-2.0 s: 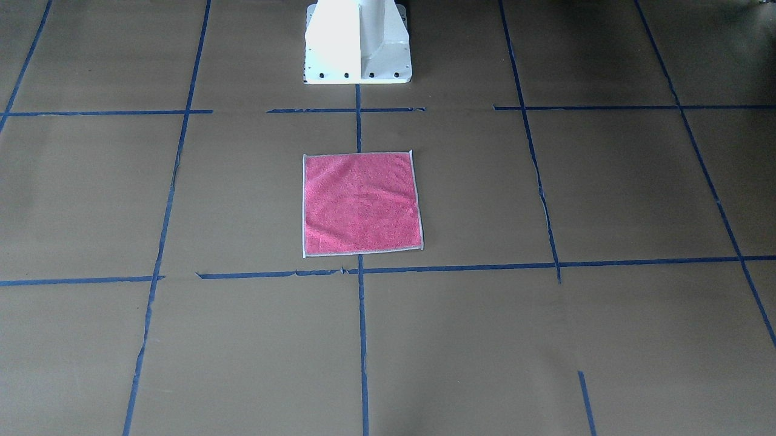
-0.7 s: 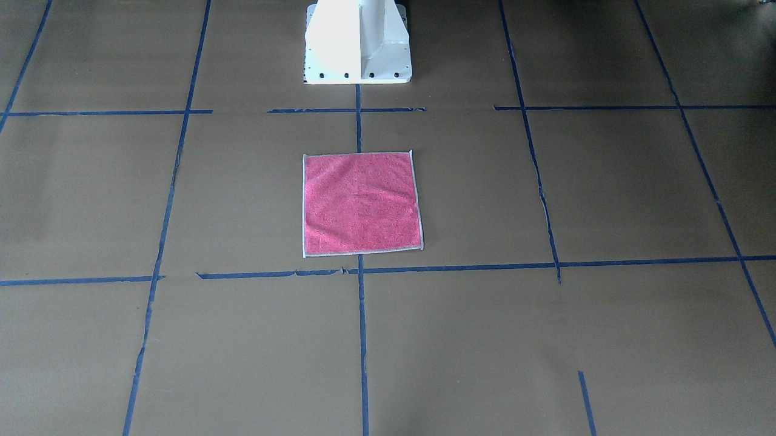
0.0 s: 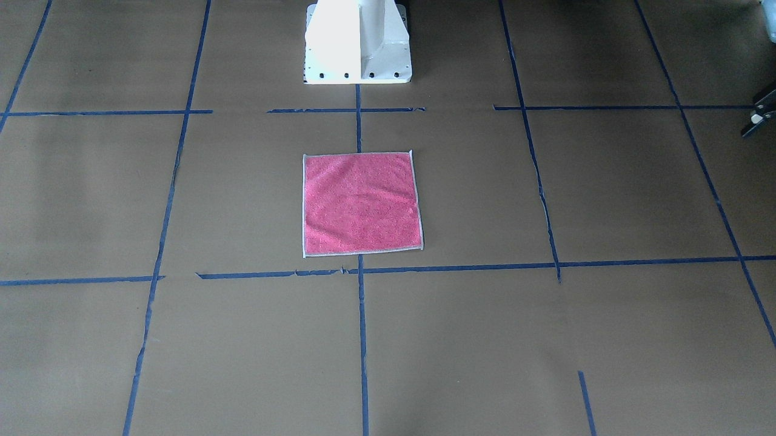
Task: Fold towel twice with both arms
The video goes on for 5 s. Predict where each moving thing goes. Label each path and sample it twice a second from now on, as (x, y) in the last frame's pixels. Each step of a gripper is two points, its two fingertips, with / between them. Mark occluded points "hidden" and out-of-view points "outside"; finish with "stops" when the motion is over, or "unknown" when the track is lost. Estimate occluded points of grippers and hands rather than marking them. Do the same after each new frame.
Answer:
robot's left gripper: outside/(745, 138) (680, 171)/(634, 154) (557, 162)/(516, 155) (463, 141)/(428, 139) (423, 134)/(398, 136) (417, 143)/(397, 146) (417, 145)/(398, 147) (417, 146)/(398, 148) (418, 147)/(399, 149) (418, 149)/(401, 151) (418, 154)/(401, 156)
robot's right gripper: outside (49, 150)/outside (185, 161)/(137, 165) (277, 154)/(234, 154) (312, 146)/(271, 145) (316, 144)/(275, 143) (316, 142)/(276, 142) (318, 144)/(280, 143) (314, 155)/(280, 153) stops

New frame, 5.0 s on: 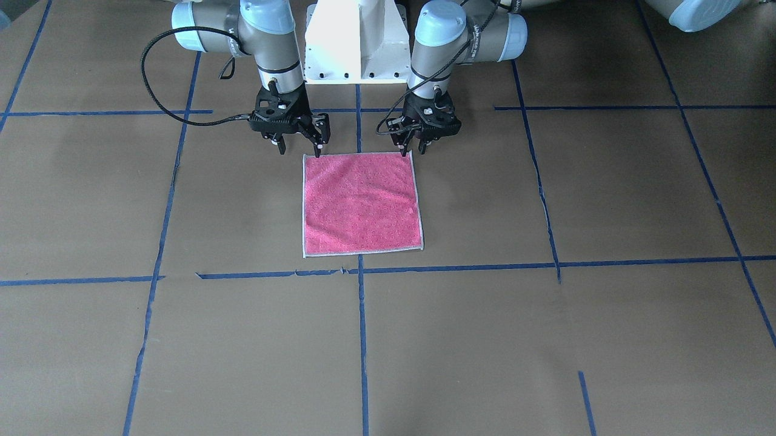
pink and grey towel: (361, 203) (361, 203) (361, 203) (361, 203) (361, 203) (361, 203) (361, 203) (361, 203) (361, 203) (361, 203) (353, 181)
robot's left gripper: (418, 155)/(401, 157) (413, 157)/(398, 159) (411, 158)/(401, 160) (406, 159)/(406, 159) (406, 160)/(406, 160) (406, 160)/(406, 160) (407, 160)/(406, 160) (407, 160)/(406, 160) (407, 161)/(407, 161) (407, 161)/(407, 161) (407, 139)/(407, 139)
robot's right gripper: (318, 155)/(285, 152) (318, 154)/(285, 152) (318, 154)/(285, 152) (318, 154)/(286, 152) (327, 157)/(298, 152) (326, 158)/(303, 154) (321, 158)/(300, 154) (319, 161)/(298, 156) (315, 162)/(306, 160) (310, 160)/(309, 160) (303, 129)/(303, 129)

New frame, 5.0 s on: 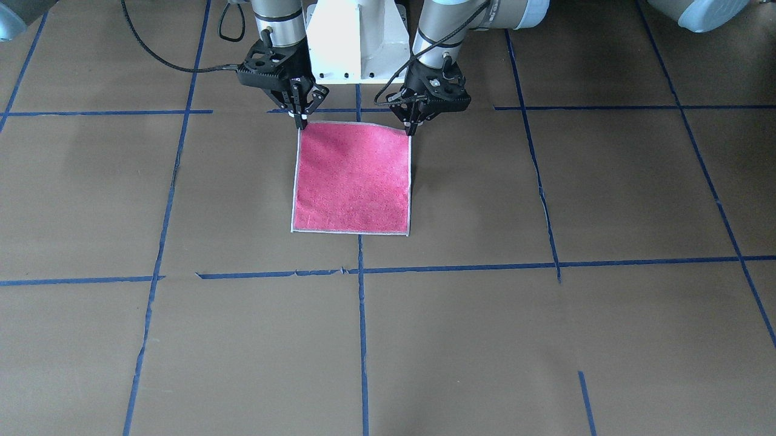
pink and grey towel: (353, 179) (353, 186) (353, 192) (353, 197) (353, 199) stops
robot's left gripper: (407, 137)/(407, 137) (402, 133)/(402, 133) (394, 164)/(393, 164) (398, 185)/(397, 185) (397, 195)/(397, 195) (408, 220)/(400, 221) (434, 223)/(395, 228) (438, 196)/(396, 195) (420, 184)/(393, 186) (419, 191)/(395, 194) (418, 196)/(394, 199)
robot's right gripper: (303, 127)/(303, 127) (301, 130)/(301, 130) (297, 148)/(296, 148) (299, 172)/(298, 172) (300, 189)/(300, 189) (301, 209)/(288, 206) (304, 233)/(262, 224) (264, 228)/(214, 225) (234, 221)/(183, 222) stops

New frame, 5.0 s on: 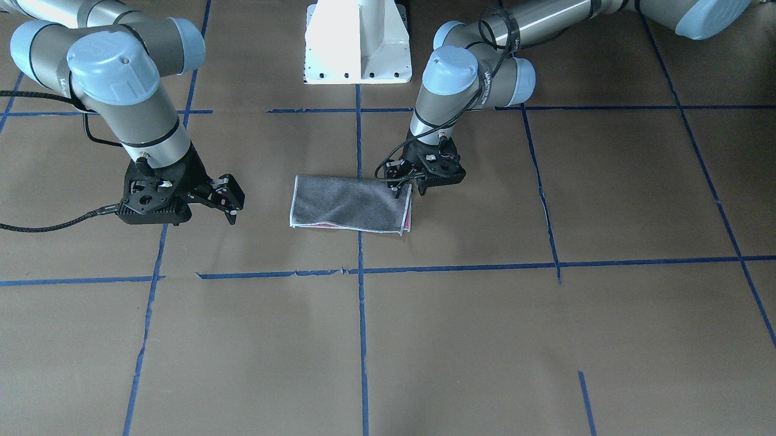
pink and grey towel: (352, 203) (352, 203) (352, 203) (360, 204) (373, 204) (374, 203) (367, 201) (361, 200) (354, 200) stops
robot's left gripper: (418, 196)/(394, 199) (415, 196)/(393, 198) (406, 196)/(399, 197) (403, 195)/(402, 195) (417, 199)/(416, 199) (435, 193)/(434, 193) (381, 182)/(381, 182) (335, 189)/(335, 189) (324, 189)/(321, 190) (330, 174)/(296, 177) (387, 158)/(341, 155)
robot's right gripper: (232, 221)/(181, 222) (232, 220)/(181, 222) (232, 221)/(181, 222) (232, 221)/(180, 222) (232, 220)/(181, 222) (232, 219)/(181, 221) (230, 214)/(178, 217) (227, 212)/(175, 214) (226, 212)/(175, 214) (225, 211)/(173, 214) (203, 204)/(150, 208)

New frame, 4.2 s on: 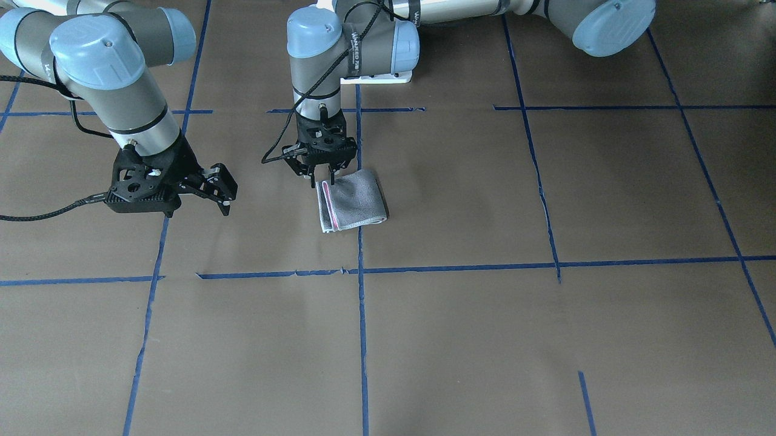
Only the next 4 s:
robot's left gripper: (327, 186)/(311, 189) (342, 165)/(297, 166) (437, 159)/(391, 153) (580, 171)/(532, 156) (728, 162)/(680, 148) outside/(749, 143) outside/(755, 135) outside/(754, 129) outside/(753, 124)
robot's right gripper: (226, 212)/(174, 214) (222, 210)/(170, 213) (172, 199)/(118, 205) (27, 180)/outside outside outside outside stops

